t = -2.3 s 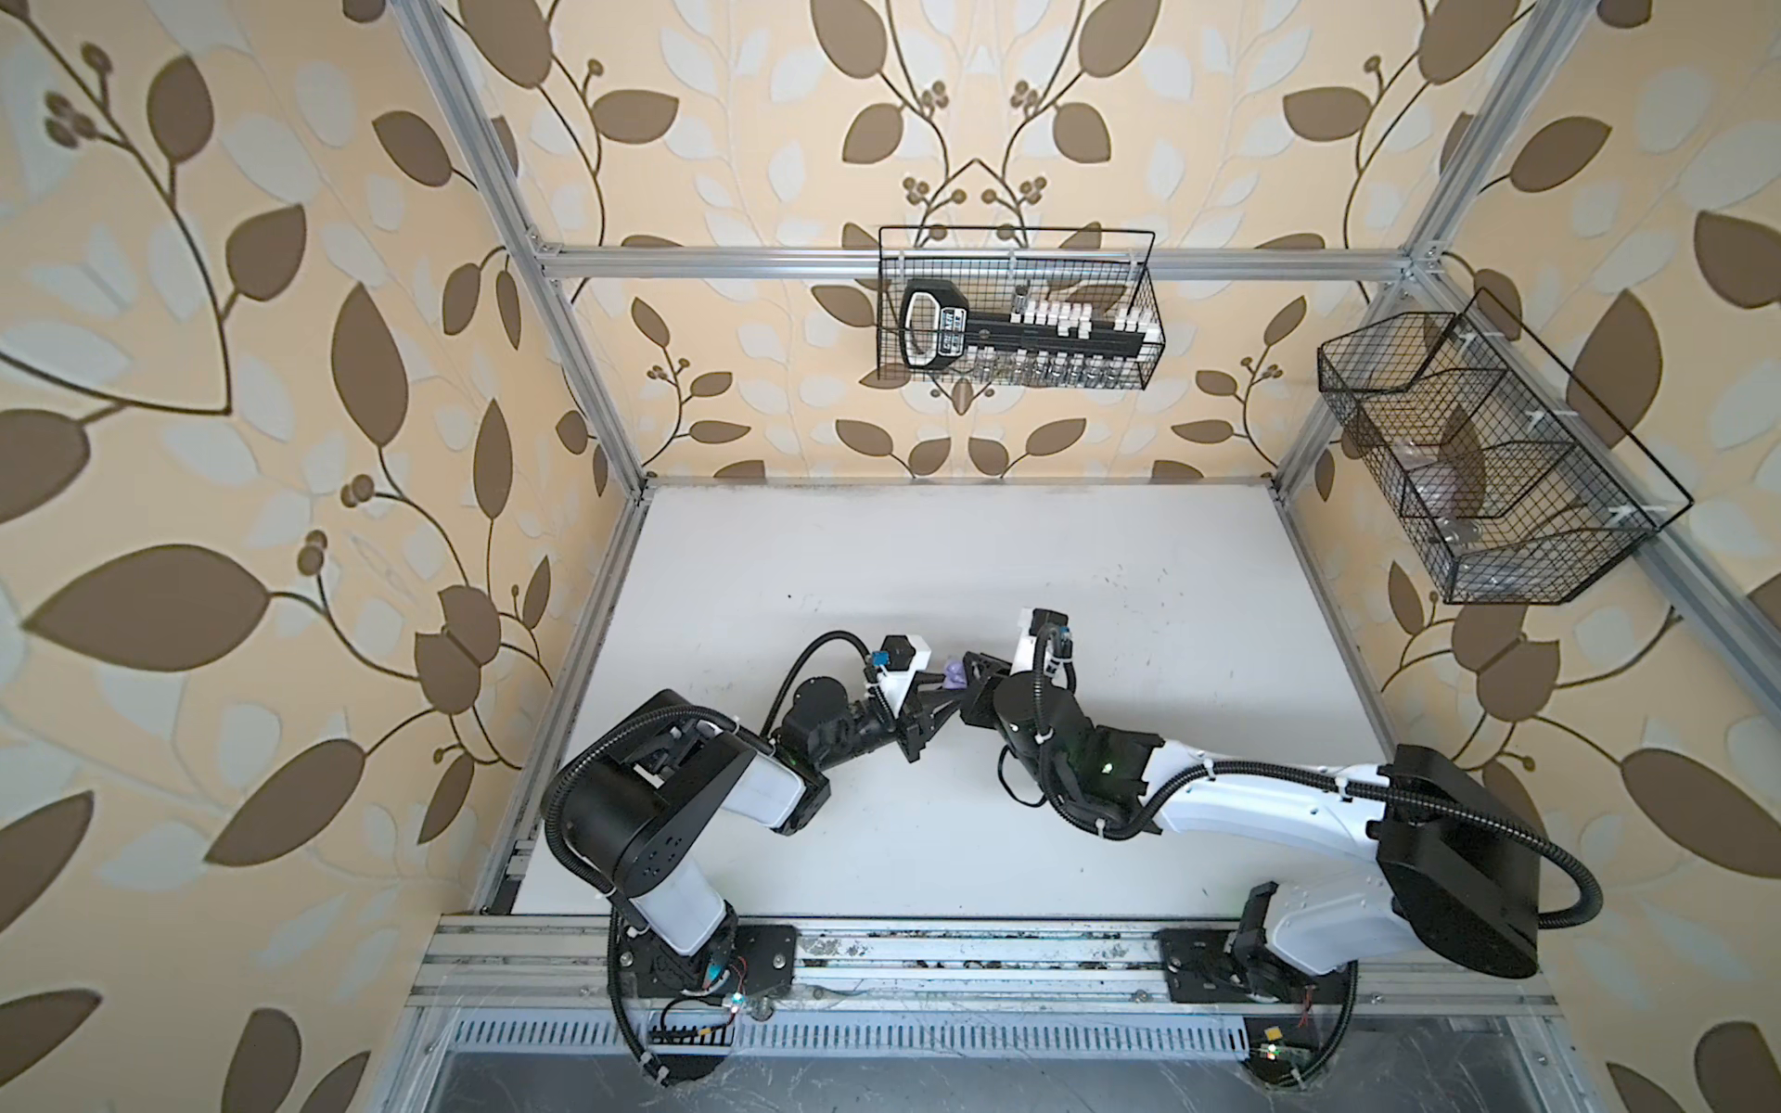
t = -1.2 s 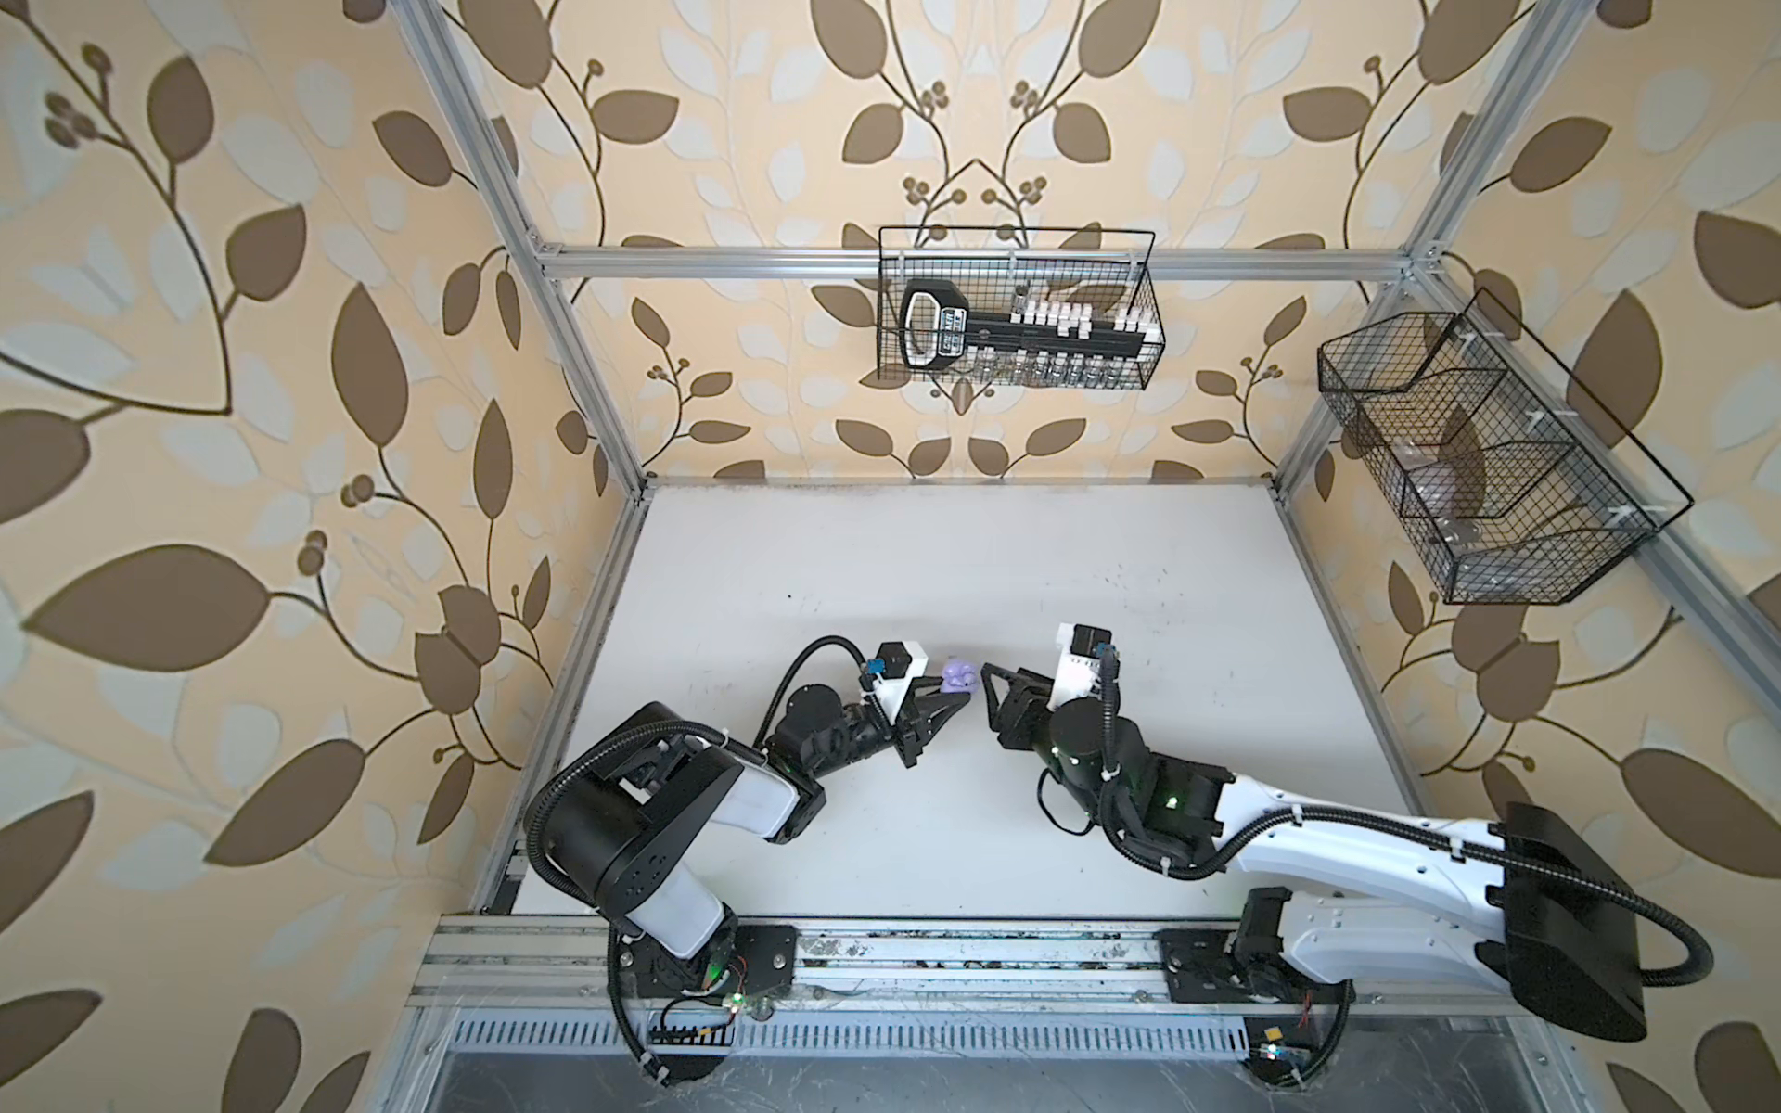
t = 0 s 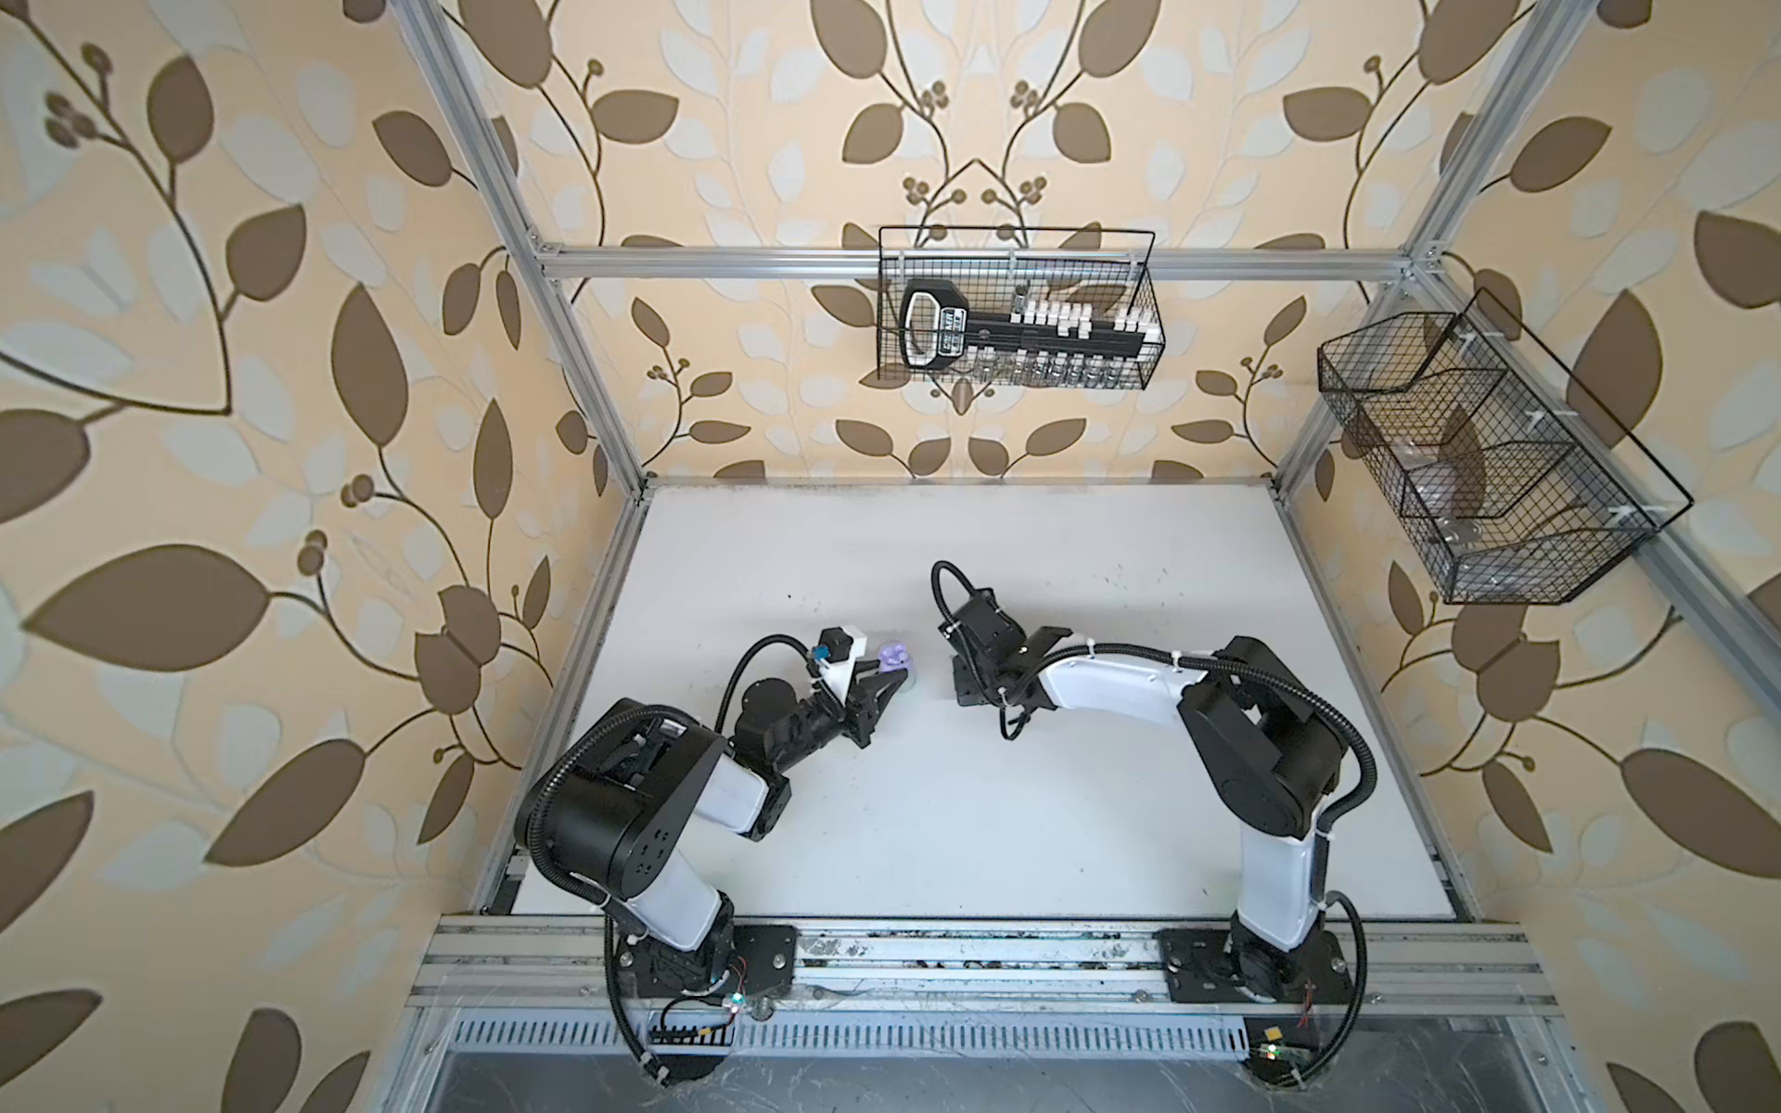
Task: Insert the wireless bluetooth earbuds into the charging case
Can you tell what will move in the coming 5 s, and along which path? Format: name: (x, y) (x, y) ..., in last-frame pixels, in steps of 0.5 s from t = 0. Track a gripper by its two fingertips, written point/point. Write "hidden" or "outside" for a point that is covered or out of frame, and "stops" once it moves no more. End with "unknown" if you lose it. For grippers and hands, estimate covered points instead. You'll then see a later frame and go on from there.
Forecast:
purple charging case: (893, 657) (893, 657) (893, 659) (893, 665) (896, 671) (896, 674) (895, 675) (904, 674) (929, 677) (954, 679) (964, 679)
robot's left gripper: (895, 664)/(904, 672) (896, 665)/(905, 673) (897, 666)/(906, 674) (896, 671)/(905, 680) (899, 677)/(907, 687) (899, 680)/(907, 690) (898, 682)/(906, 693) (897, 680)/(906, 691) (909, 681)/(917, 691) (955, 685)/(962, 695) (967, 688)/(974, 698)
robot's right gripper: (966, 678)/(996, 674) (966, 676)/(997, 673) (969, 654)/(997, 653) (977, 650)/(1006, 648) (955, 648)/(986, 645) (948, 656)/(977, 652) (950, 657)/(967, 654) (948, 658)/(956, 657) (980, 673)/(987, 673) (1000, 665)/(1006, 666) (983, 658)/(991, 659)

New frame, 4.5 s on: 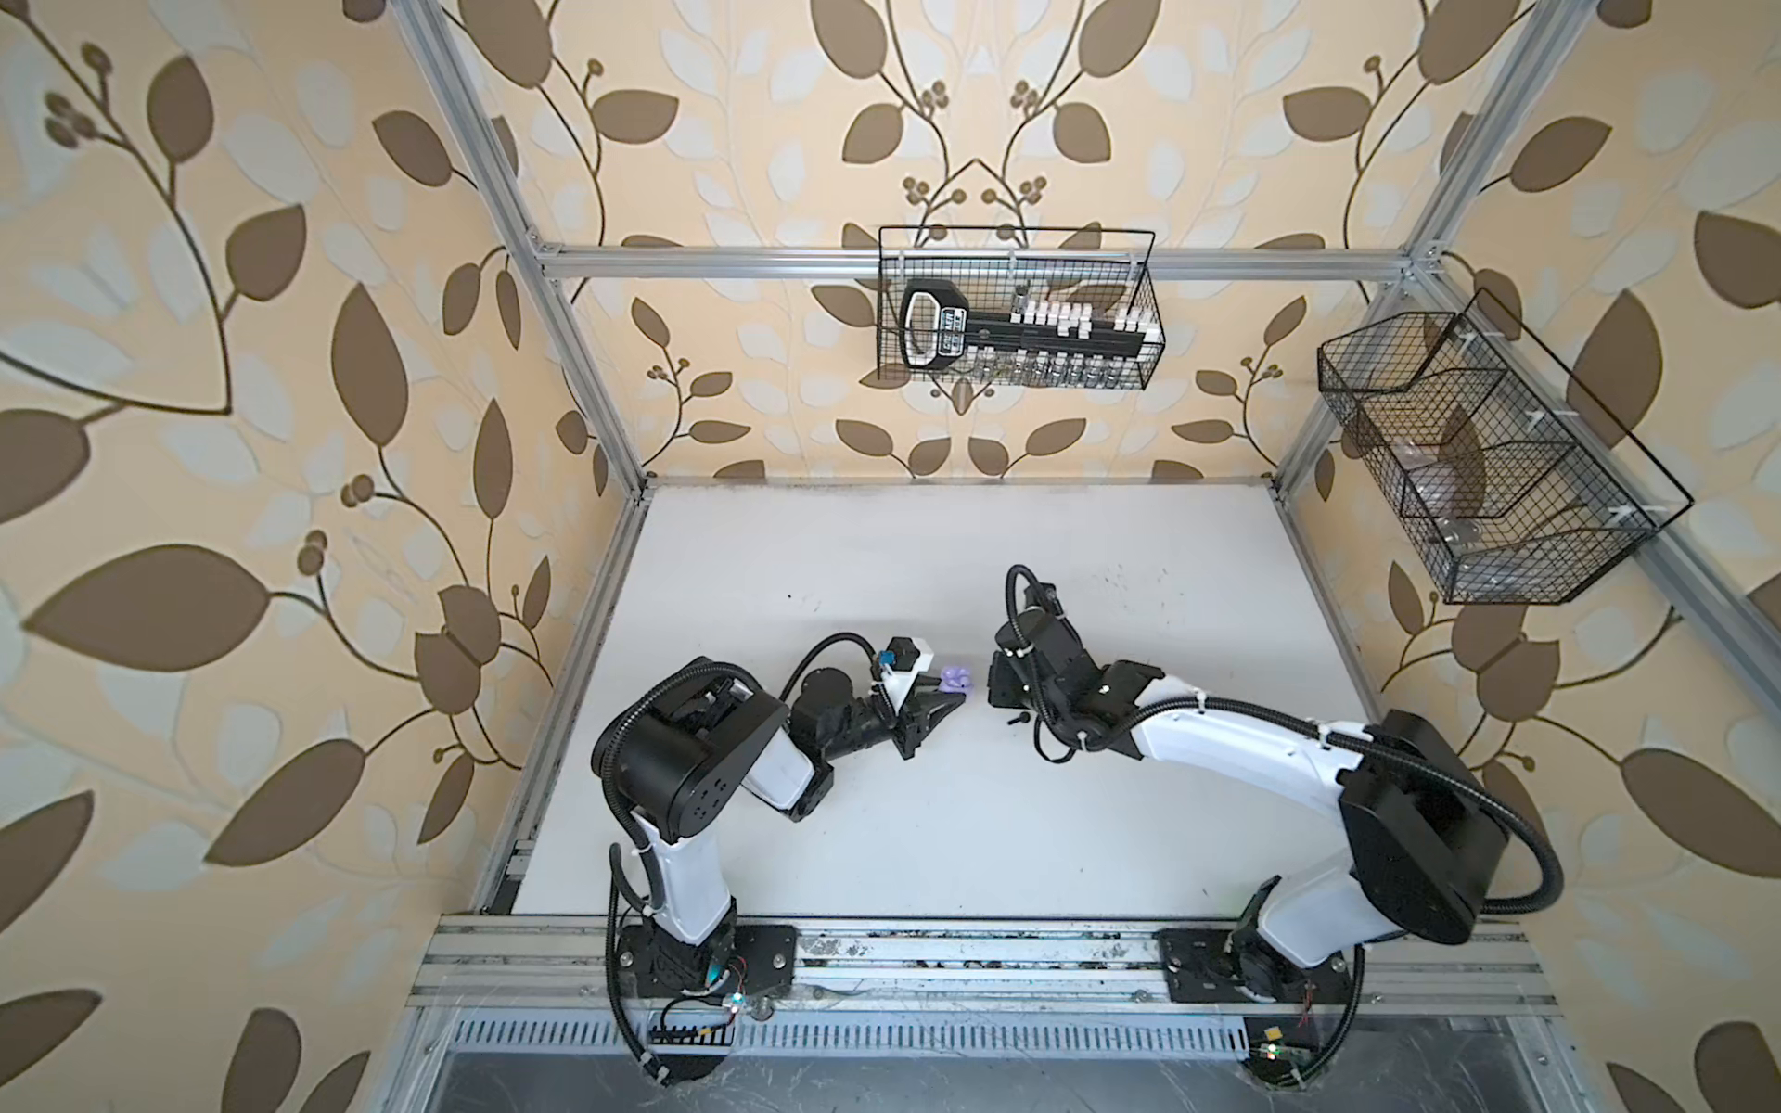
purple earbud: hidden (974, 671) hidden hidden hidden hidden hidden hidden (966, 698) stops
robot's right gripper: (1000, 665)/(1006, 666) (983, 658)/(991, 659) (967, 659)/(974, 659) (960, 659)/(967, 660) (959, 660)/(966, 661) (952, 667)/(960, 667) (952, 673)/(960, 673) (942, 679)/(966, 677) (989, 665)/(1016, 663) (976, 692)/(997, 689) (971, 702)/(992, 698)

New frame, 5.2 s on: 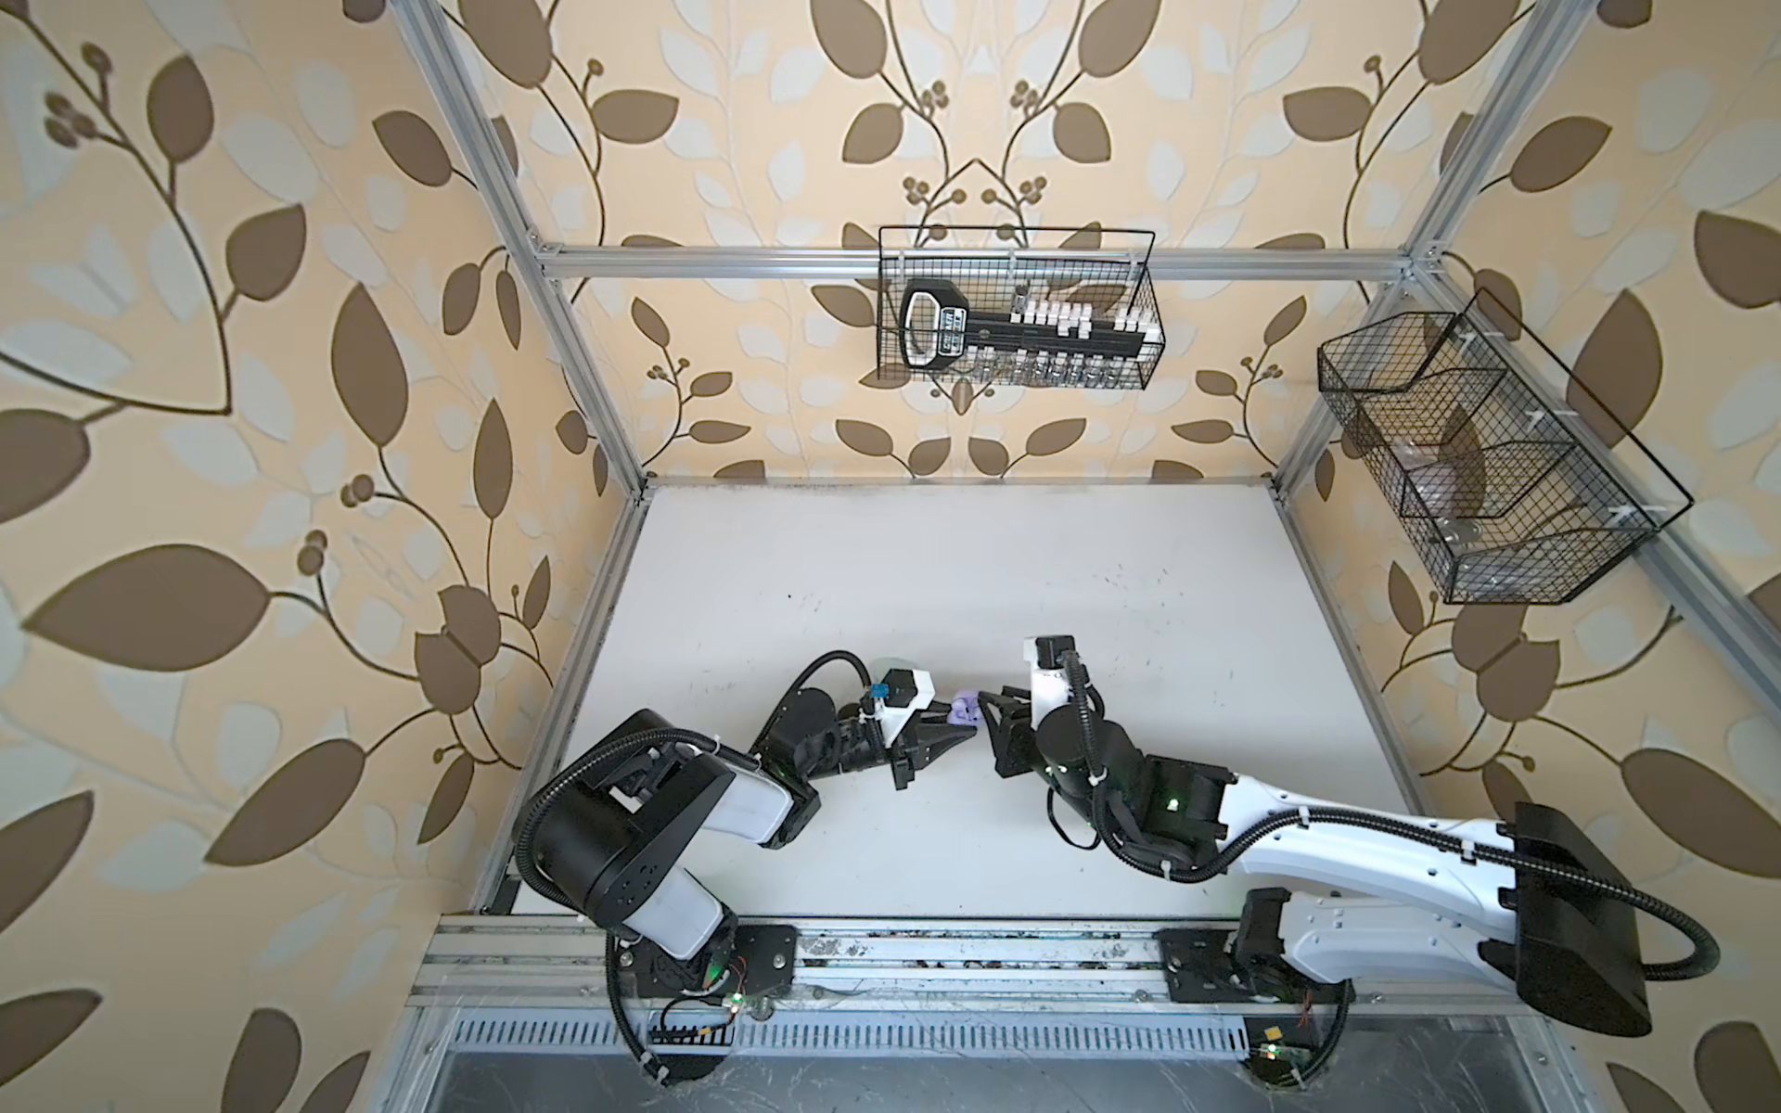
purple charging case: (963, 710) (963, 715) (959, 719) (957, 722) (959, 723) (968, 726) (963, 740) (960, 746) (957, 732) (962, 744) (968, 754)
purple earbud: (966, 712) (963, 718) hidden hidden hidden (971, 729) (966, 743) (963, 748) (960, 735) hidden hidden
robot's left gripper: (970, 715)/(975, 730) (971, 718)/(976, 733) (968, 723)/(972, 738) (966, 723)/(971, 738) (966, 722)/(971, 737) (970, 732)/(973, 748) (970, 743)/(972, 759) (967, 746)/(970, 761) (959, 735)/(963, 750) (966, 757)/(968, 774) (969, 758)/(970, 775)
robot's right gripper: (981, 697)/(1002, 693) (964, 694)/(998, 687) (957, 702)/(987, 695) (952, 710)/(977, 704) (951, 714)/(966, 710) (1005, 664)/(1022, 663) (959, 688)/(975, 684) (952, 718)/(966, 715) (956, 773)/(969, 769) (998, 710)/(1014, 708) (972, 733)/(988, 729)

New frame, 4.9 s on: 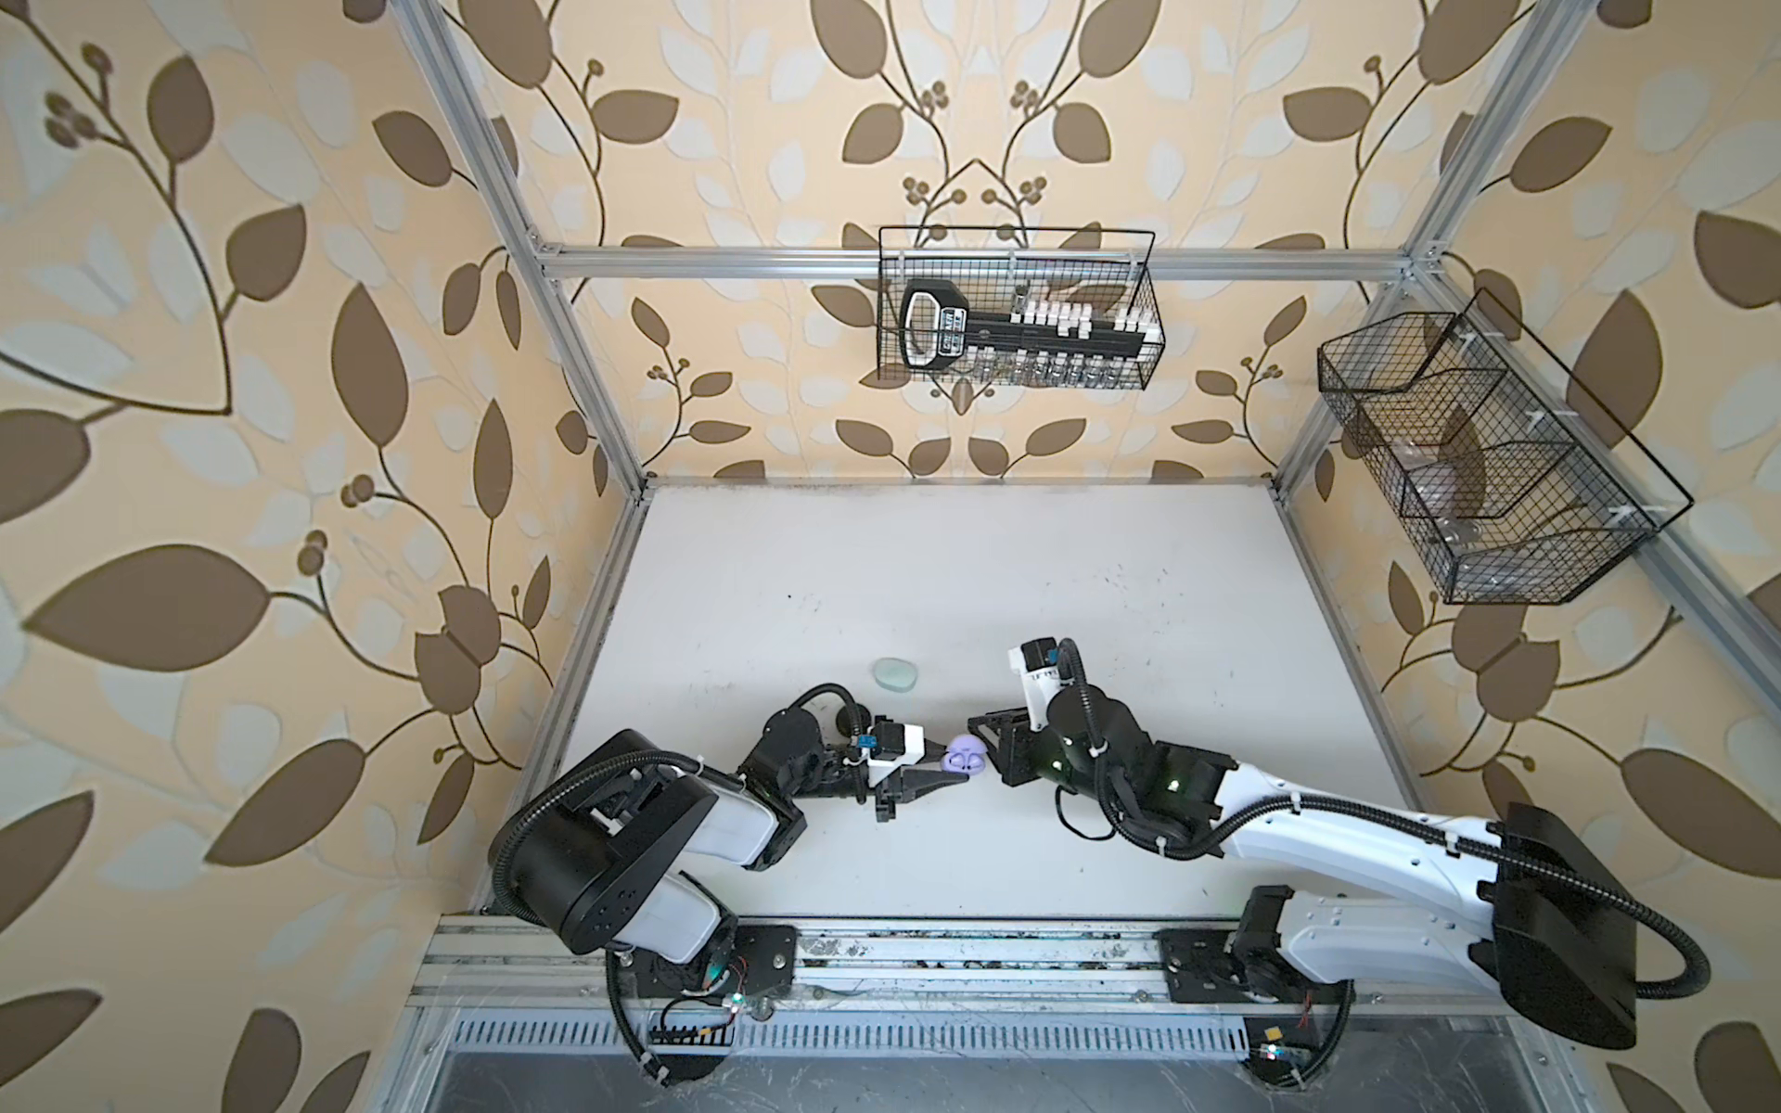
purple charging case: (966, 754) (980, 754) (980, 727) (963, 646) (971, 657) (971, 671) stops
robot's left gripper: (966, 759)/(968, 776) (981, 752)/(981, 769) (987, 728)/(990, 743) (967, 653)/(974, 656) (970, 667)/(979, 665) (969, 676)/(987, 672) (925, 647)/(960, 644) (703, 649)/(762, 608) (647, 698)/(698, 643) stops
robot's right gripper: (968, 726)/(984, 722) (995, 742)/(1011, 735) (1042, 719)/(1062, 713) (1068, 715)/(1093, 714) (1052, 710)/(1079, 708) (1042, 706)/(1077, 702) (1025, 691)/(1075, 682) (876, 714)/(931, 698) (817, 733)/(872, 716) (829, 729)/(869, 717) (833, 727)/(879, 713)

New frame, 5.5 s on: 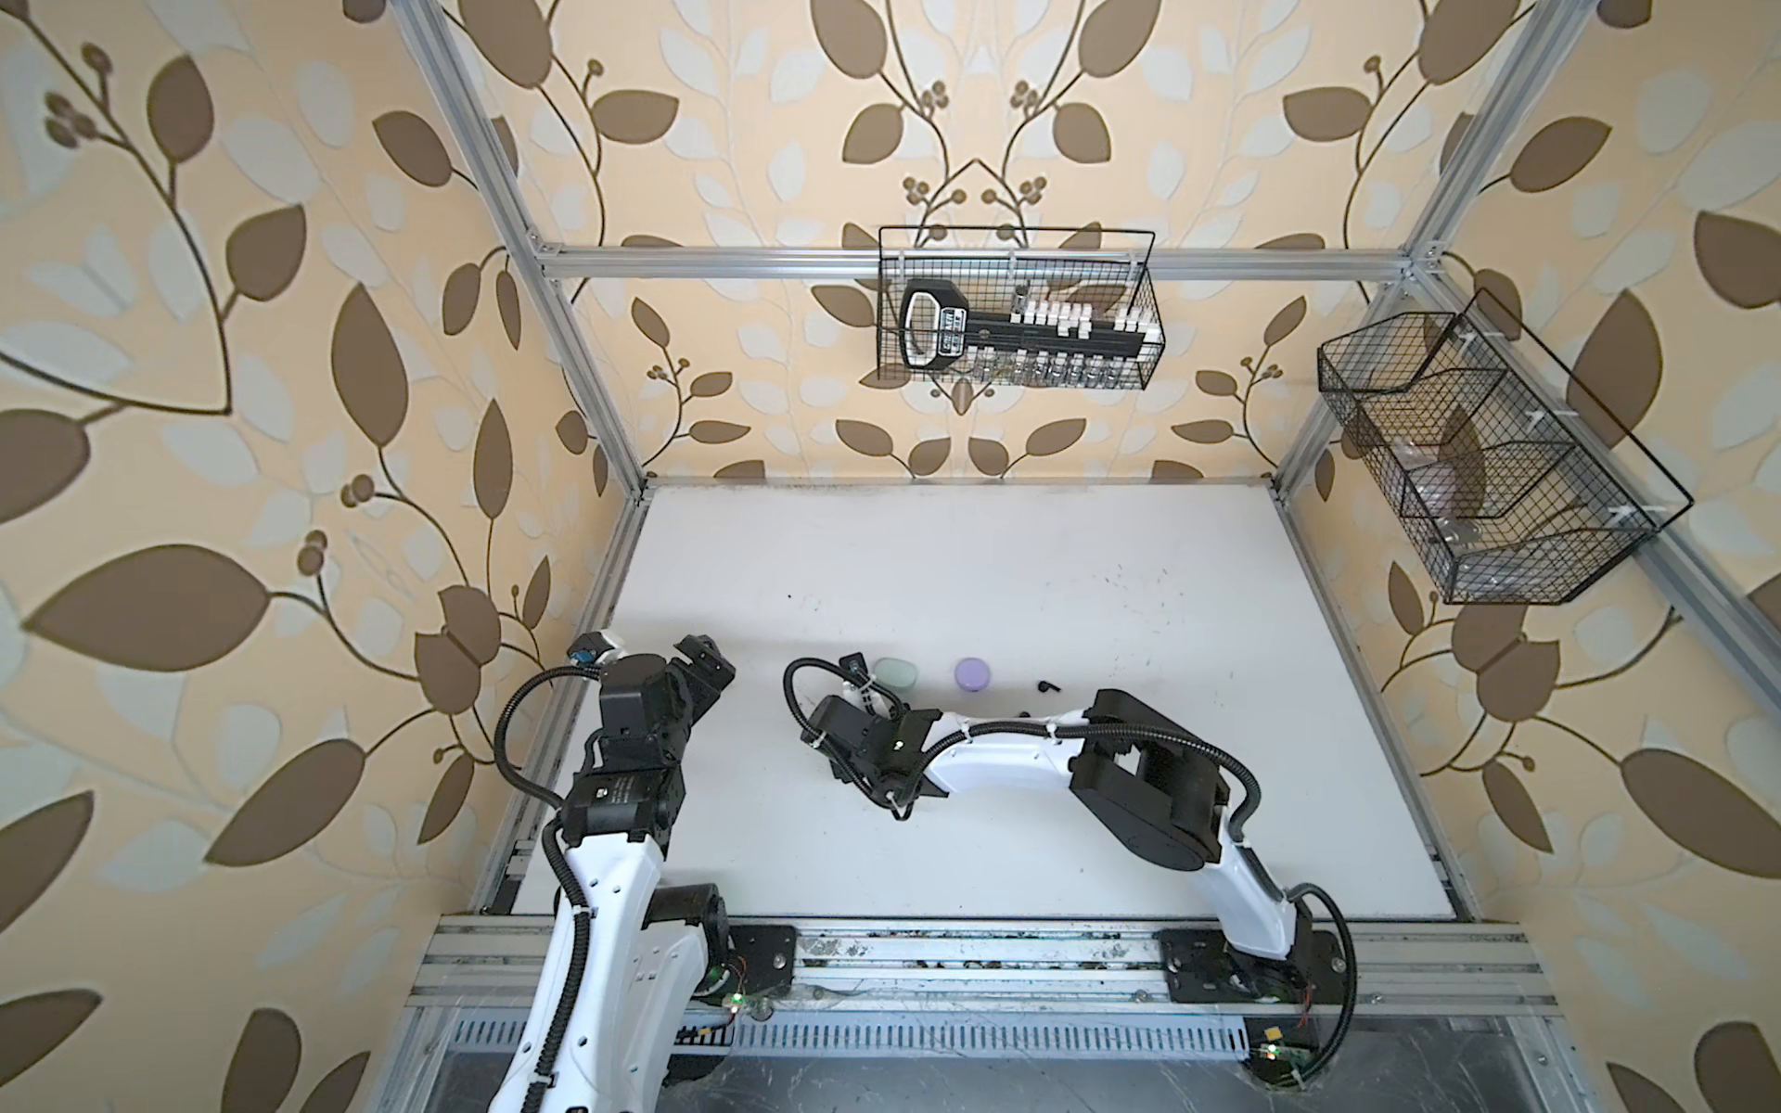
black charging case: hidden hidden hidden hidden (973, 746) (986, 767) (1010, 760) (1001, 768) (988, 775) (976, 783) (968, 789)
robot's left gripper: (655, 695)/(707, 642) (657, 696)/(709, 643) (663, 691)/(715, 639) (742, 657)/(784, 628) (896, 673)/(927, 690) (929, 697)/(951, 722) (962, 729)/(980, 765) (986, 748)/(1000, 782) (998, 762)/(1005, 781) (990, 752)/(996, 766) (971, 792)/(973, 811)
robot's right gripper: (841, 736)/(888, 721) (848, 722)/(889, 709) (847, 719)/(876, 709) (926, 740)/(953, 720) (949, 764)/(974, 738) (973, 779)/(999, 753) (990, 774)/(1018, 746) (979, 778)/(1006, 748) (976, 780)/(1002, 750) (982, 791)/(1020, 745) (1002, 788)/(1037, 742)

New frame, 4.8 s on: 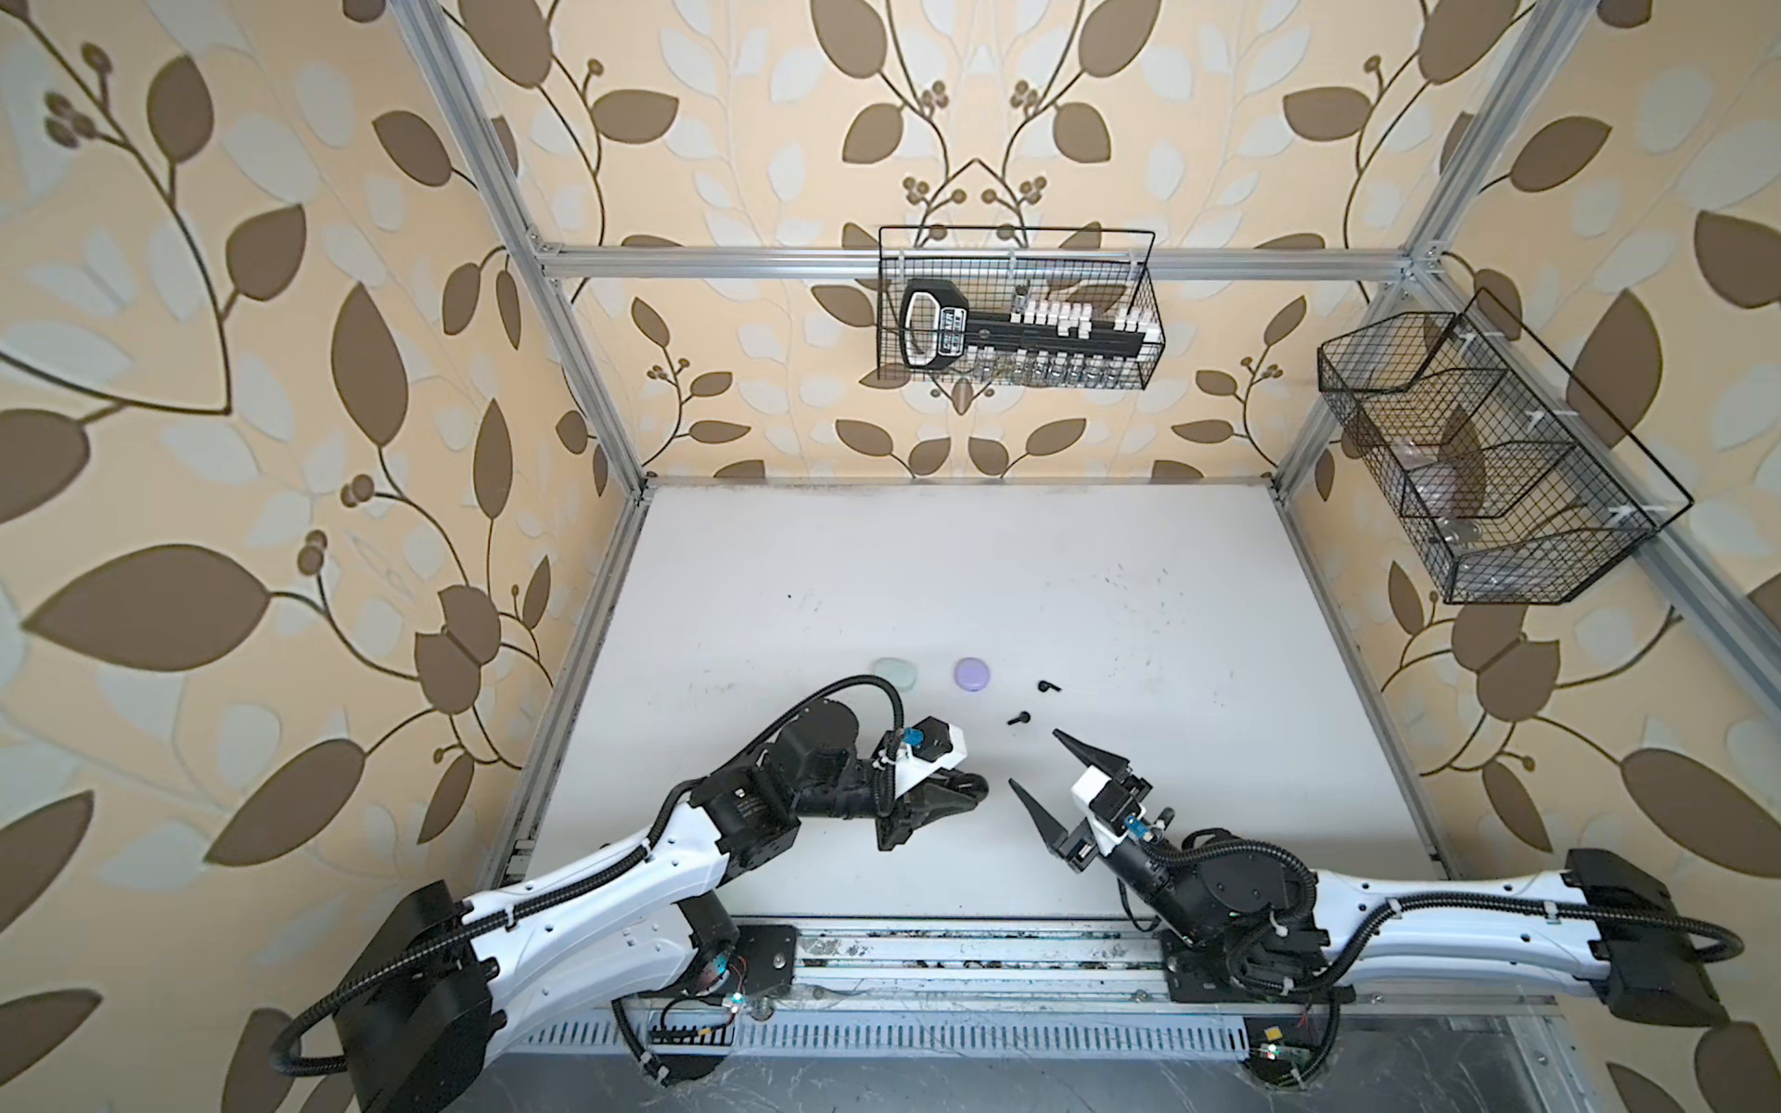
robot's right gripper: (1011, 782)/(1051, 736) (990, 801)/(1021, 755) (980, 819)/(1008, 766) (976, 799)/(1005, 755) (993, 762)/(1027, 725) (978, 808)/(995, 768) (972, 797)/(988, 766) (974, 775)/(991, 751) (951, 769)/(963, 753) stops

